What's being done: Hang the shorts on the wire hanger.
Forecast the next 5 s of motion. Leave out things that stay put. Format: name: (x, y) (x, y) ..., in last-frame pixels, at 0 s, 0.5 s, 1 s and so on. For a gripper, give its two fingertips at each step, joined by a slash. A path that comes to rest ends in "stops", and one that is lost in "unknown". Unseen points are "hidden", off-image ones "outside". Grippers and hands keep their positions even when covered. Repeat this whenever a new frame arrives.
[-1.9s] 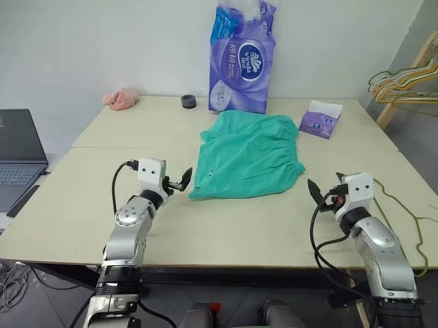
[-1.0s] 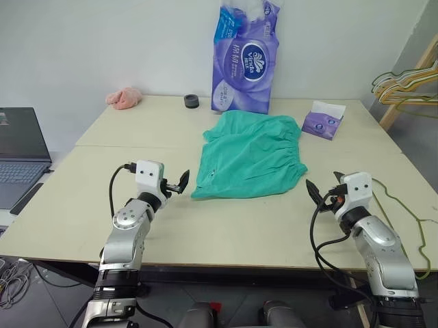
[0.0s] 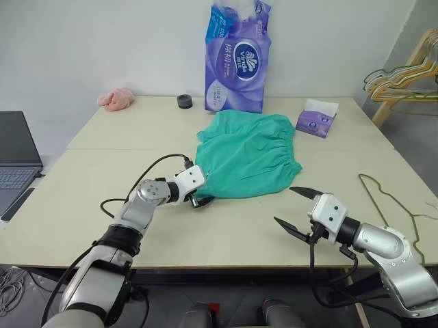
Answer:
green shorts: (246, 156) (245, 154) (240, 146) (237, 145) (231, 148) (222, 178) (229, 203) (235, 210) (239, 213) (241, 218) (241, 220)
olive green wire hanger: (400, 221) (399, 220) (389, 211) (386, 208) (385, 208) (387, 208) (390, 210) stops
left gripper: (215, 197)/(206, 177) (216, 191)/(215, 187) (210, 159)/(207, 154) (208, 159)/(205, 154) (196, 173)/(193, 170) (182, 230)/(180, 227) (181, 270)/(178, 267) (183, 281)/(181, 273) (187, 287)/(184, 272) (192, 288)/(193, 265) (220, 250)/(220, 221)
right gripper: (274, 217)/(289, 188) (279, 210)/(294, 181) (287, 191)/(294, 164) (269, 180)/(276, 157) (270, 176)/(272, 169) (280, 191)/(280, 187) (296, 225)/(296, 222) (305, 240)/(305, 234) (313, 248)/(313, 239) (321, 253)/(320, 239) (331, 222)/(345, 209)

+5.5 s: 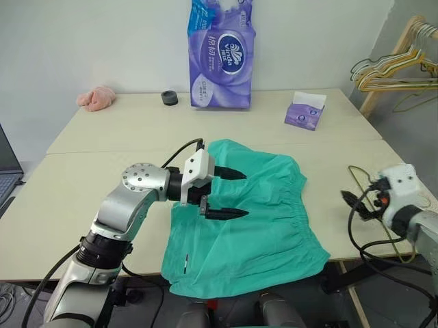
green shorts: (241, 221) (238, 221) (236, 221) (235, 221) (235, 221) (233, 221) (231, 222) (228, 222) stops
olive green wire hanger: (389, 209) (383, 205) (381, 203) (376, 202) (379, 202) (348, 171) (317, 146) (288, 125) (270, 127) (259, 136) (255, 141)
left gripper: (249, 213)/(247, 177) (250, 223)/(253, 187) (250, 227)/(255, 190) (253, 227)/(257, 190) (255, 218)/(256, 183) (236, 164)/(227, 141) (227, 159)/(217, 139) (224, 163)/(216, 144) (226, 170)/(220, 157) (229, 179)/(227, 173) (230, 185)/(230, 182)
right gripper: (341, 191)/(370, 179) (378, 215)/(408, 200) (378, 218)/(407, 199) (380, 214)/(387, 207) (388, 214)/(390, 209) (362, 169)/(364, 164) (334, 137)/(335, 134) (307, 116)/(308, 112) (289, 118)/(290, 114) (278, 125)/(279, 122) (270, 134)/(273, 123)

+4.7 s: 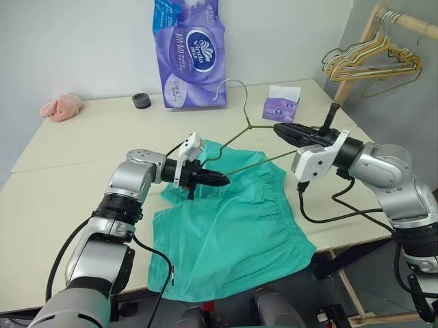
olive green wire hanger: (255, 139) (254, 143) (246, 152) (252, 167) (253, 170) (259, 175) (292, 187) (326, 199) (343, 211) (330, 212) (314, 207)
left gripper: (230, 182)/(229, 179) (228, 185)/(227, 182) (216, 182)/(214, 178) (218, 186)/(217, 184) (219, 188)/(217, 185) (218, 189)/(216, 185) (218, 188)/(216, 178) (218, 187)/(215, 171) stops
right gripper: (273, 128)/(274, 125) (275, 144)/(279, 128) (300, 178)/(311, 154) (289, 188)/(294, 165) (283, 189)/(287, 173) (289, 195)/(291, 190) (314, 216)/(316, 212) (340, 237)/(342, 233) (354, 255)/(355, 251) (340, 258)/(341, 255) (323, 250)/(324, 247)

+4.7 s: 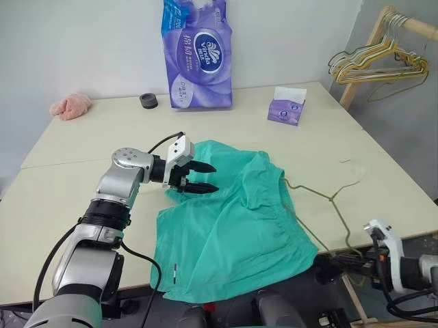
green shorts: (230, 221) (231, 221) (231, 219) (227, 219) (224, 223) (222, 225) (221, 226) (220, 225) (218, 224) (218, 224) (233, 220)
olive green wire hanger: (321, 215) (309, 202) (296, 180) (281, 169) (261, 173) (249, 175) (249, 173) (249, 172) (247, 170) (247, 169) (248, 166)
left gripper: (220, 189)/(217, 171) (220, 188)/(217, 169) (223, 165)/(216, 147) (235, 152)/(230, 125) (232, 177)/(234, 149) (231, 183)/(232, 170) (230, 181)/(229, 178) (229, 181)/(227, 178) (227, 179)/(225, 177) stops
right gripper: (332, 260)/(333, 257) (317, 243)/(318, 240) (302, 219)/(304, 217) (299, 208)/(300, 206) (293, 204)/(294, 201) (289, 200)/(290, 196) (306, 210)/(308, 188) (303, 224)/(312, 196) (278, 232)/(297, 217) (282, 230)/(291, 223) (305, 212)/(307, 210)

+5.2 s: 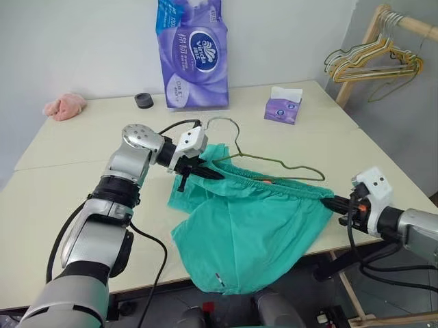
green shorts: (242, 218) (243, 219) (243, 219) (244, 221) (243, 221) (252, 216) (255, 215) (258, 216) (260, 217) (258, 217) (255, 215)
olive green wire hanger: (249, 164) (248, 168) (246, 170) (245, 178) (241, 179) (243, 176) (246, 178) stops
left gripper: (224, 178)/(223, 176) (224, 181)/(222, 178) (222, 184)/(221, 181) (222, 189)/(221, 186) (217, 189)/(216, 187) (225, 184)/(224, 182) (229, 188)/(227, 185) (231, 189)/(229, 187) (233, 190)/(231, 188) (232, 185)/(228, 178) (231, 177)/(228, 160)
right gripper: (320, 201)/(322, 198) (319, 202)/(321, 199) (320, 204)/(321, 202) (322, 206)/(324, 204) (313, 197)/(315, 194) (278, 187)/(281, 183) (276, 192)/(287, 166) (292, 199)/(302, 174) (302, 199)/(309, 176) (293, 197)/(299, 178) (287, 195)/(291, 182)

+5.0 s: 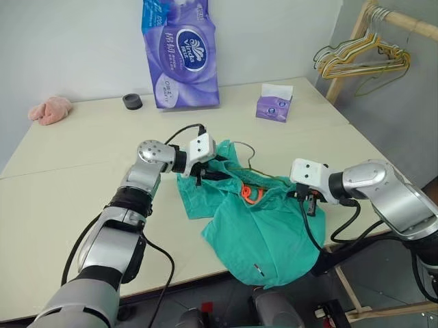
green shorts: (255, 215) (254, 210) (252, 204) (273, 194) (335, 188) (367, 184) (390, 185) (414, 186) stops
olive green wire hanger: (248, 177) (256, 167) (264, 156) (314, 141) (402, 144) hidden hidden hidden hidden hidden hidden
left gripper: (231, 177)/(228, 160) (218, 160)/(211, 143) (204, 142)/(195, 126) (238, 172)/(234, 152) (290, 164)/(287, 140) (318, 169)/(317, 142) (342, 172)/(343, 140) (366, 174)/(369, 139) (363, 178)/(366, 144) (364, 189)/(372, 153) (356, 184)/(359, 152)
right gripper: (287, 195)/(291, 182) (291, 190)/(294, 182) (295, 186)/(297, 182) (324, 186)/(326, 182) (389, 194)/(392, 191) outside outside outside outside outside outside

